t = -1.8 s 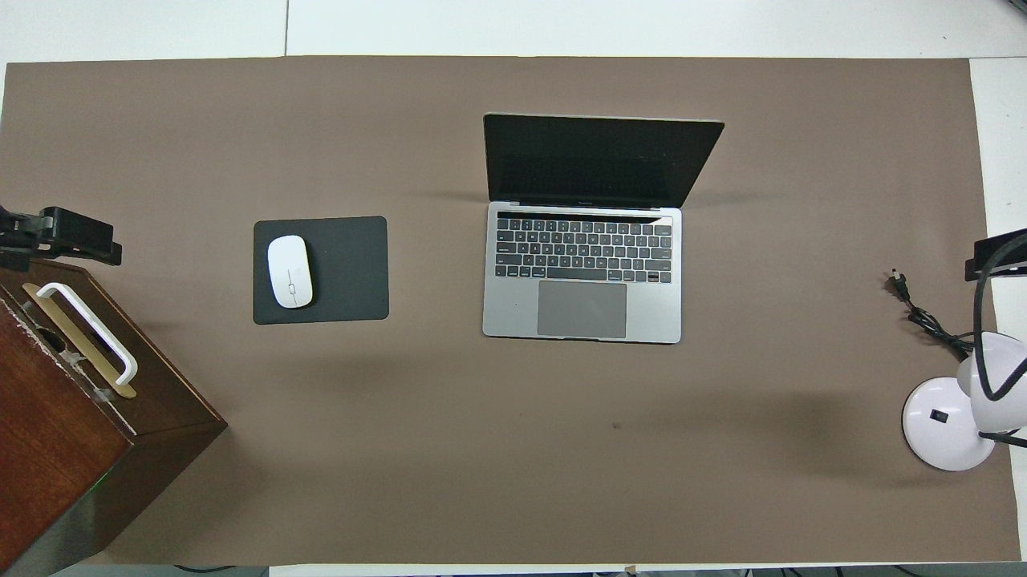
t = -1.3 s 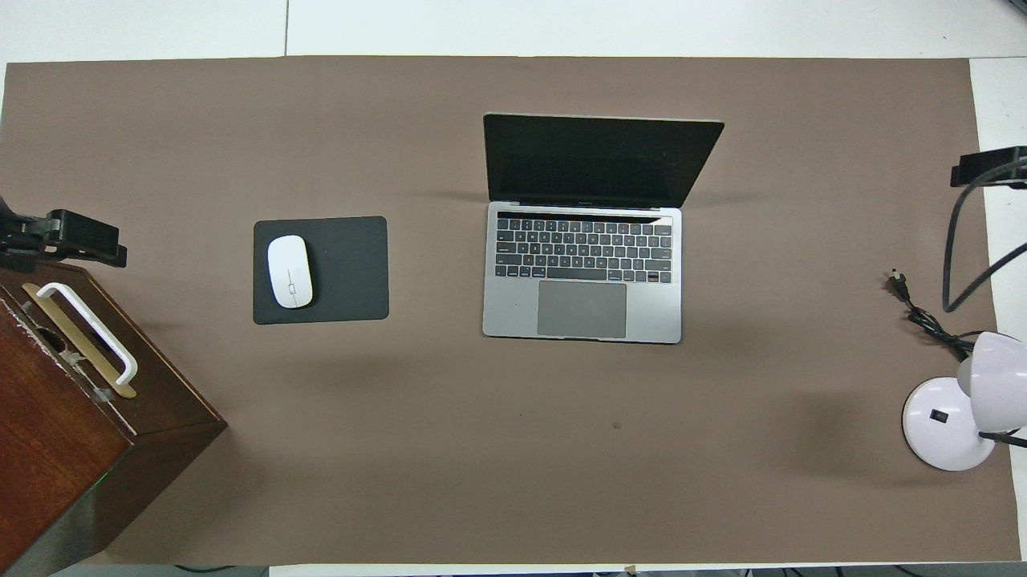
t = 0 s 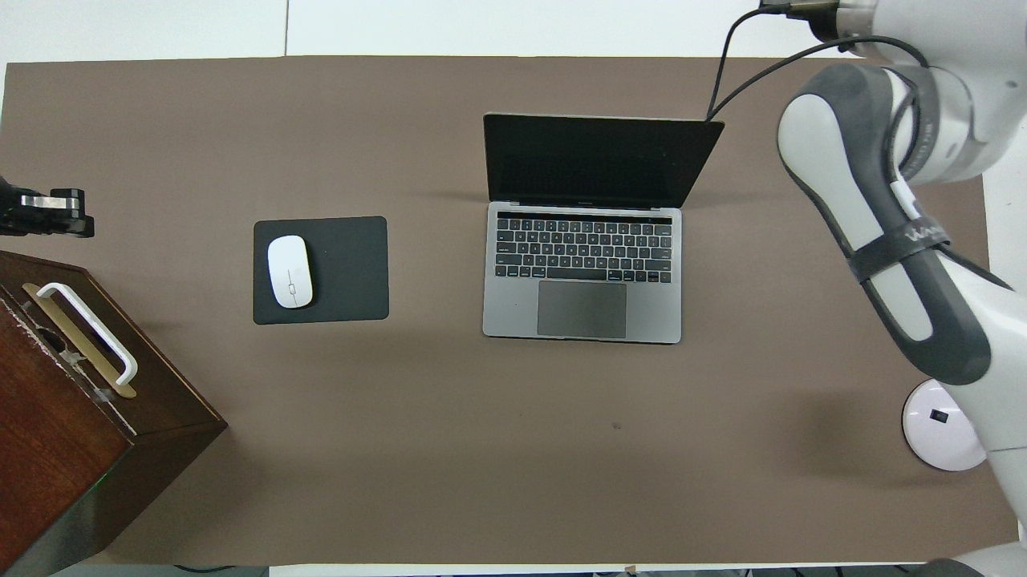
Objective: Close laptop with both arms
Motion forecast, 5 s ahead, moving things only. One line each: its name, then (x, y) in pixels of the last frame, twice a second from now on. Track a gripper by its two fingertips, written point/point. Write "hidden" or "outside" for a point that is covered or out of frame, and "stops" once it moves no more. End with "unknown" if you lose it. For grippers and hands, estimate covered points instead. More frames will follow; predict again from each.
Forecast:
robot's left gripper: (82, 226)/(81, 226) (114, 188)/(113, 188) (199, 206)/(198, 206) (306, 220)/(305, 220) (408, 246)/(408, 246) (465, 274)/(465, 274) (485, 285)/(484, 285) (497, 299)/(496, 299) stops
robot's right gripper: outside (684, 1)/(683, 1) (592, 44)/(591, 44) (583, 56)/(583, 56) (614, 74)/(613, 74) (614, 102)/(613, 102) (636, 100)/(635, 100) (634, 100)/(634, 100) (634, 100)/(634, 100) (629, 110)/(628, 110) (622, 131)/(621, 131)

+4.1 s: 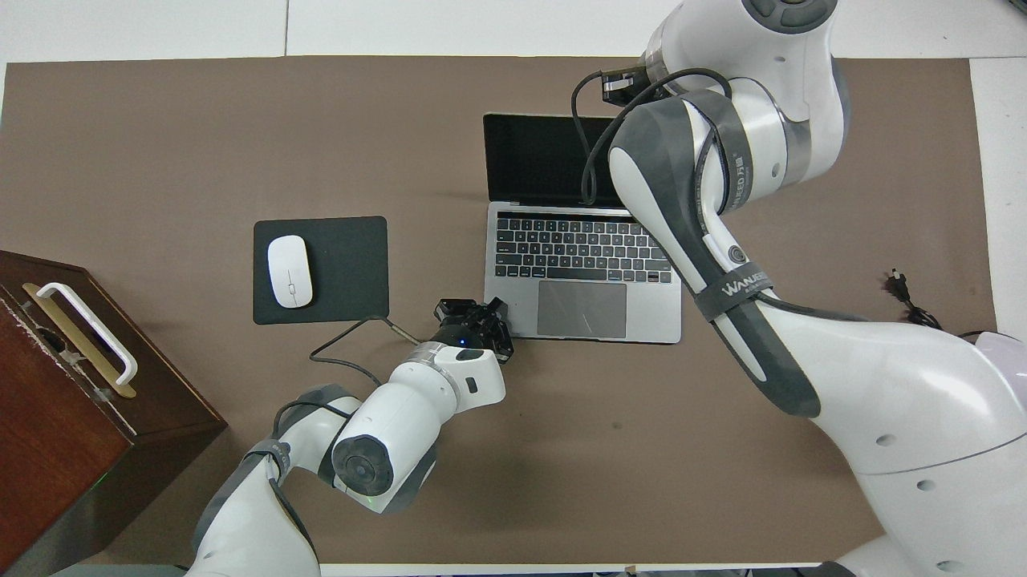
silver laptop: (589, 224) (589, 230) (589, 235) (587, 254) (587, 270) stops
robot's right gripper: (634, 100)/(634, 100) (628, 113)/(628, 113) (621, 132)/(620, 132) (610, 158)/(609, 158) (587, 218)/(587, 217) (585, 244)/(584, 243) (583, 259)/(583, 259) (576, 275)/(576, 274) (571, 283)/(571, 283) stops

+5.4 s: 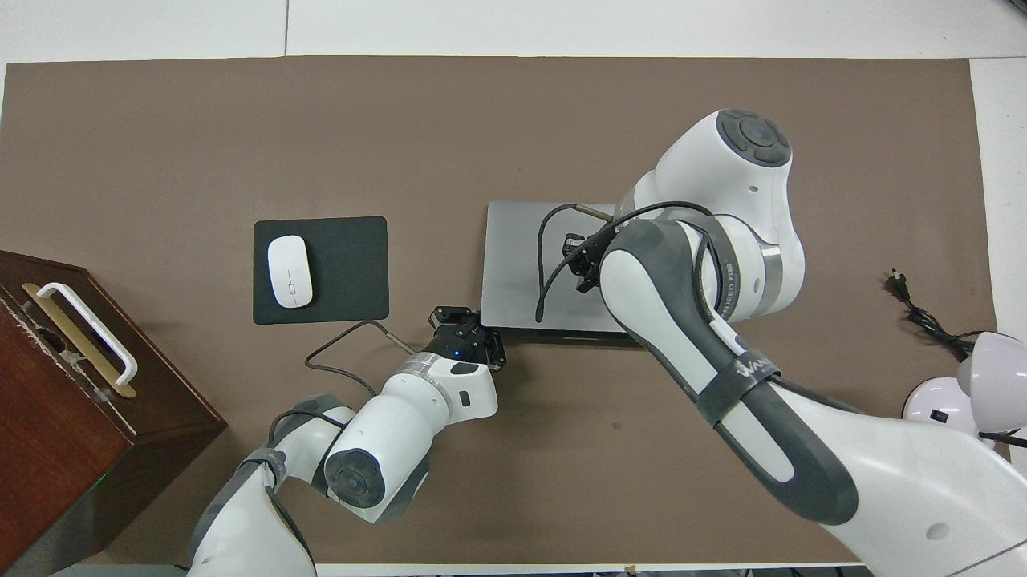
robot's left gripper: (490, 308)/(490, 308) (488, 309)/(488, 309) (449, 315)/(448, 315) (406, 323)/(406, 323) (328, 298)/(289, 287) (236, 273)/(167, 267) (146, 250)/(67, 250) (84, 261)/outside (106, 276)/(18, 276) (102, 270)/(13, 270) (102, 268)/(13, 269)
robot's right gripper: (590, 279)/(589, 279) (724, 251)/(723, 251) (824, 232)/(824, 233) (907, 226)/(882, 231) (1016, 237)/(931, 240) (1012, 267)/(925, 262) (1017, 280)/(930, 275) (1010, 284)/(924, 279) stops

